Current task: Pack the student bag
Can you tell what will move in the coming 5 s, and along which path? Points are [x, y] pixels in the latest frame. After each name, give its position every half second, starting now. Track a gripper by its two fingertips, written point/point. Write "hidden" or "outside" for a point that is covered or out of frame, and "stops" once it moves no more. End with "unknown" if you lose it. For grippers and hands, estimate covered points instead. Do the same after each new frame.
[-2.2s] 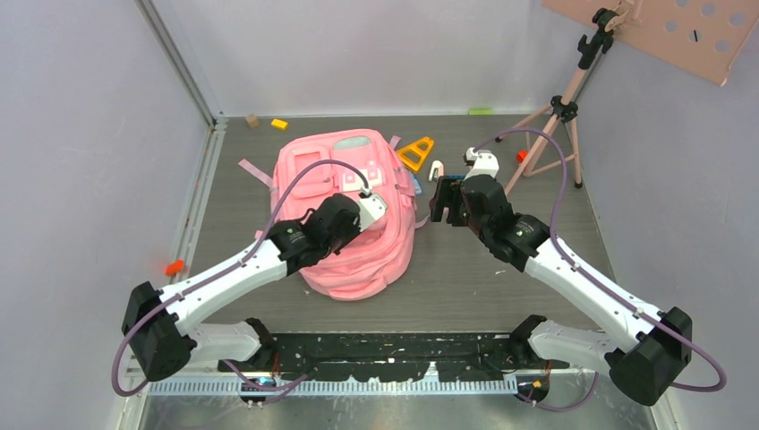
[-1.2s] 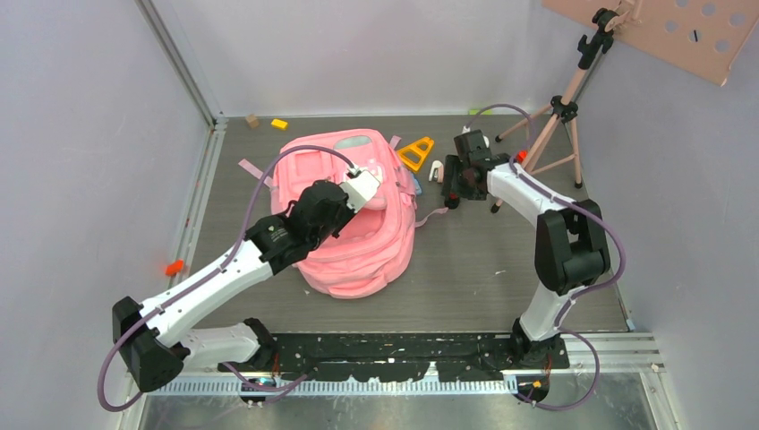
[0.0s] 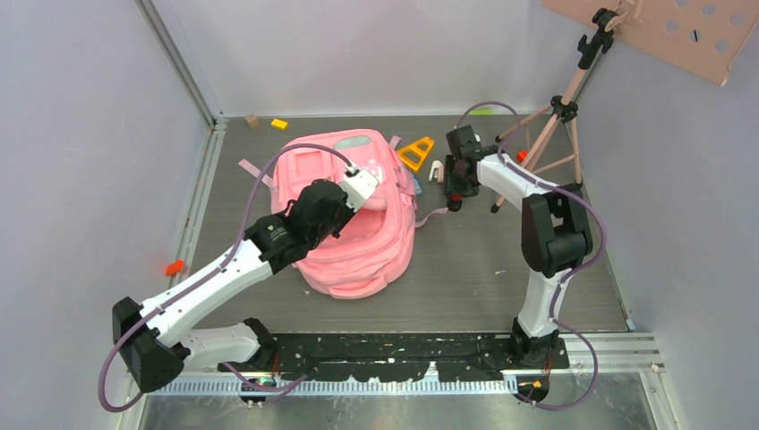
small red and black bottle: [454, 201] hidden hidden hidden hidden [353, 221] [355, 222] [351, 220] stops
robot's right gripper: [450, 194]/[463, 195] [422, 184]/[436, 182] [380, 225]/[393, 217] [360, 223]/[372, 214] [358, 218]/[371, 211] [359, 227]/[382, 212] [381, 215]/[411, 201] [448, 176]/[470, 179] [431, 174]/[453, 177] [429, 174]/[449, 175] [432, 173]/[444, 173]

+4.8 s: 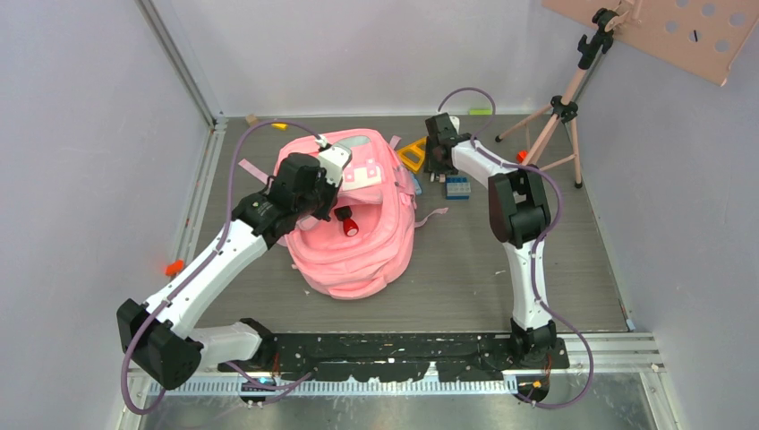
pink backpack: [346, 214] [346, 214] [346, 214] [346, 214] [346, 214] [346, 214] [346, 214] [346, 214] [341, 215] [334, 222] [327, 231]
small red and black bottle: [347, 221] [347, 221] [347, 221] [347, 221] hidden hidden hidden hidden [328, 221] [320, 228] [310, 238]
small white and pink stapler: [436, 171] [438, 172] hidden [352, 215] hidden [320, 223] [323, 224] [328, 226] [315, 224] [304, 230] [293, 239]
robot's left gripper: [333, 198]/[334, 199] [332, 198]/[334, 199] [333, 199]/[335, 200] [334, 200]/[336, 200] [336, 200]/[337, 201] [333, 196]/[335, 197] [332, 195]/[334, 195] [332, 196]/[334, 197] [316, 194]/[317, 195] [290, 214]/[292, 215] [291, 215]/[293, 216]
robot's right gripper: [431, 172]/[445, 173] [432, 173]/[443, 173] [430, 168]/[442, 168] [375, 208]/[387, 203] [330, 245]/[340, 237] [328, 231]/[339, 223] [321, 228]/[340, 215] [331, 234]/[352, 220] [386, 188]/[415, 181] [432, 183]/[453, 184] [413, 189]/[429, 188]

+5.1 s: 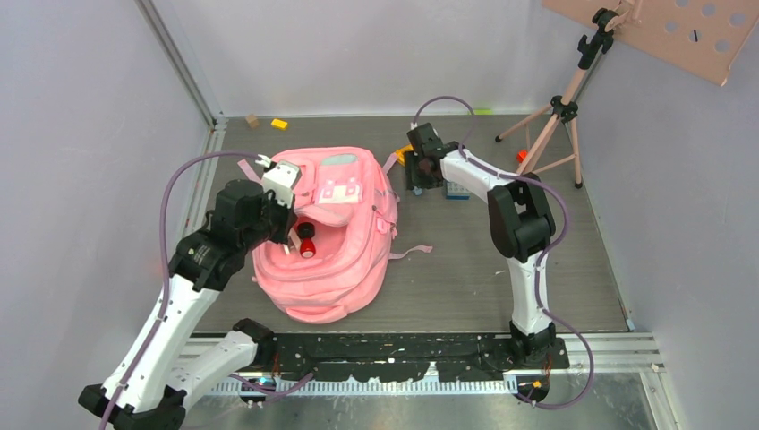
pink backpack: [325, 233] [325, 233] [327, 234] [339, 226] [350, 216] stops
small red and black bottle: [307, 240] [307, 240] [312, 242] [339, 233] [358, 222] [359, 222] [360, 222] [361, 222] [361, 222] stops
small white and pink stapler: [291, 241] [291, 241] [296, 243] [323, 239] [343, 230] [344, 230] [345, 230] [345, 230] [345, 230] [347, 231] [351, 231]
light blue correction tape: [415, 184] [415, 184] [415, 184] [427, 183] [422, 192] [388, 212] [373, 211] hidden [369, 213] stops
robot's left gripper: [292, 214]/[294, 215] [295, 215]/[296, 215] [309, 214]/[311, 215] [342, 199]/[343, 200] [352, 188]/[354, 188] [355, 190]/[356, 191] [355, 190]/[357, 190] [355, 189]/[357, 190] [356, 190]/[357, 190] [357, 191]/[359, 192] [366, 198]/[367, 198]
robot's right gripper: [411, 189]/[427, 187] [409, 190]/[422, 189] [410, 190]/[419, 190] [427, 181]/[436, 180] [416, 208]/[426, 207] [381, 227]/[391, 226] [373, 215]/[383, 214] [374, 213]/[386, 212] [376, 205]/[393, 203] [390, 208]/[406, 206] [399, 210]/[401, 210]

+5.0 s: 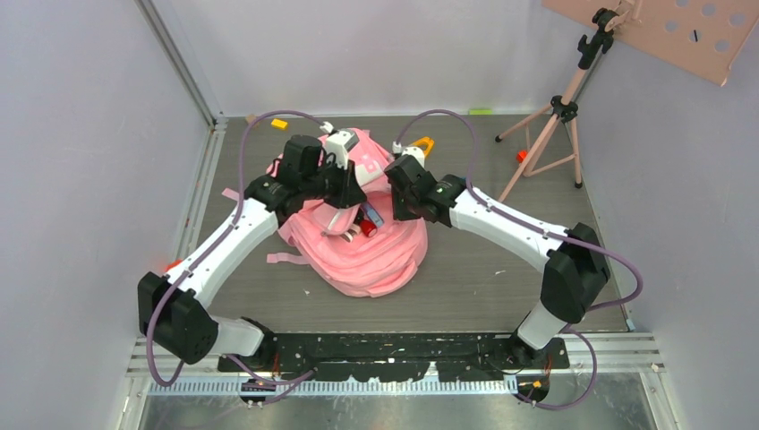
robot's left gripper: [365, 197]/[366, 197] [378, 204]/[382, 206] [338, 215]/[361, 227] [329, 244]/[344, 250] [342, 243]/[350, 247] [348, 248]/[349, 249] [348, 250]/[349, 250] [347, 251]/[349, 251] [347, 252]/[348, 253] [364, 264]/[366, 265] [380, 262]/[383, 262]
robot's right gripper: [397, 211]/[401, 210] [417, 197]/[417, 197] [421, 193]/[427, 193] [435, 184]/[449, 184] [437, 188]/[451, 188] [425, 195]/[445, 197] [400, 202]/[414, 207] [403, 206]/[420, 212] [408, 210]/[417, 213] [412, 216]/[412, 216] [412, 216]/[414, 217]

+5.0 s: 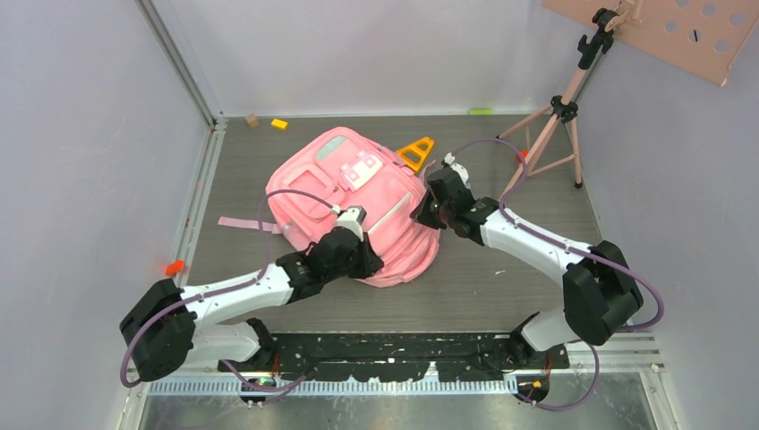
pink backpack: [353, 205] [353, 205] [353, 205] [353, 205] [353, 205] [353, 206] [345, 210] [341, 213] stops
robot's left gripper: [381, 262]/[382, 262] [360, 264]/[376, 263] [340, 278]/[356, 273] [340, 272]/[356, 264] [343, 265]/[356, 258] [349, 260]/[350, 259] [331, 260]/[333, 260] [312, 264]/[317, 262] [297, 228]/[323, 229] [380, 225]/[399, 245] [391, 224]/[399, 233]
robot's right gripper: [413, 216]/[413, 217] [403, 219]/[419, 221] [373, 257]/[389, 254] [370, 259]/[382, 257] [374, 262]/[382, 260] [380, 260]/[381, 259] [401, 239]/[401, 238] [406, 222]/[406, 222] [409, 220]/[409, 220] stops

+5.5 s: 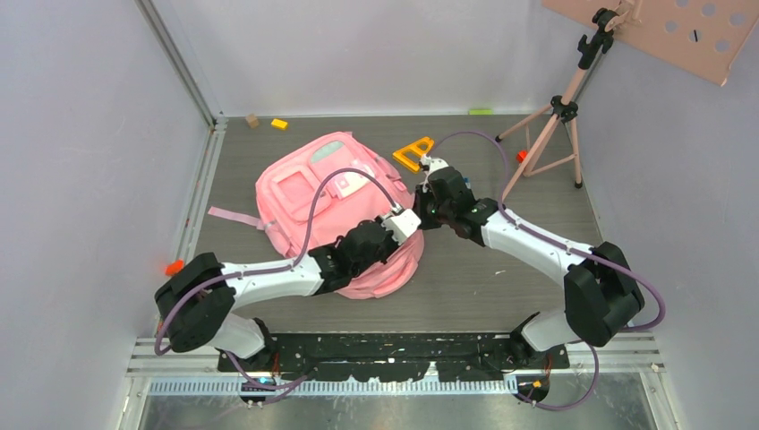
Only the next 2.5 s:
pink backpack: [339, 215] [335, 217] [329, 216] [327, 214] [321, 210] [312, 205]
robot's left gripper: [395, 231]/[396, 233] [381, 240]/[383, 241] [370, 242]/[372, 243] [353, 234]/[381, 254] [300, 210]/[333, 210] [247, 190]/[286, 185]
robot's right gripper: [412, 218]/[413, 218] [401, 216]/[401, 216] [387, 214]/[388, 214] [393, 192]/[416, 188] [464, 190]/[490, 195] [521, 179]/[549, 191]

